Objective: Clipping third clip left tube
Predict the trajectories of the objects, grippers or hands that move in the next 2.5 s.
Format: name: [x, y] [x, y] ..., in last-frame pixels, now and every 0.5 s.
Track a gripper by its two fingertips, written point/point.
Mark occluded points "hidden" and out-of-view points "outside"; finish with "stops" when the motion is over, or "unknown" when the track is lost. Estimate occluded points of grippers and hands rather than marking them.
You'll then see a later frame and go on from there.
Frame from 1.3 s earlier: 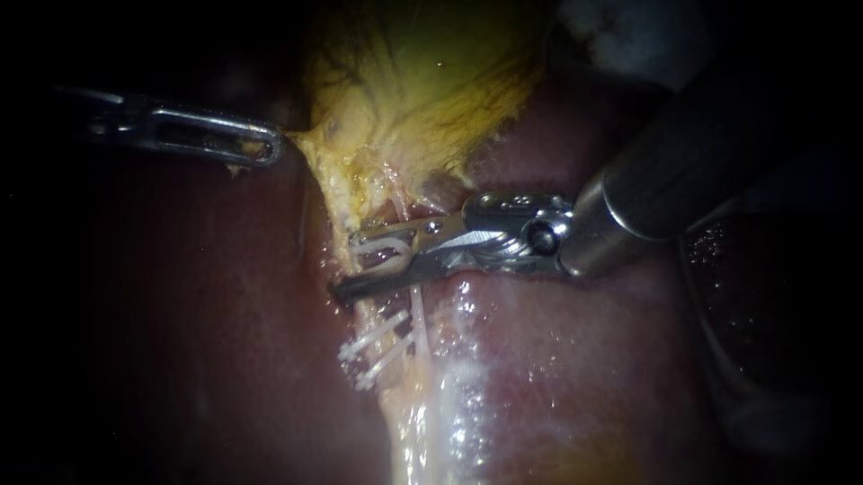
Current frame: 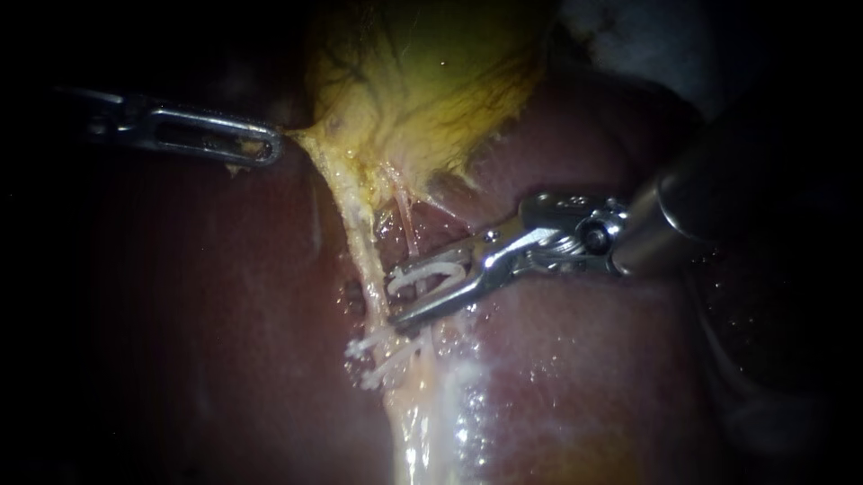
white surgical clip: [425, 283] [410, 290] [377, 295] [356, 272] [350, 262] hidden
right gripper: [394, 326]/[388, 275] [380, 330]/[374, 283] [347, 328]/[339, 289] [323, 296]/[318, 265] [317, 280]/[312, 254] [295, 282]/[293, 267]

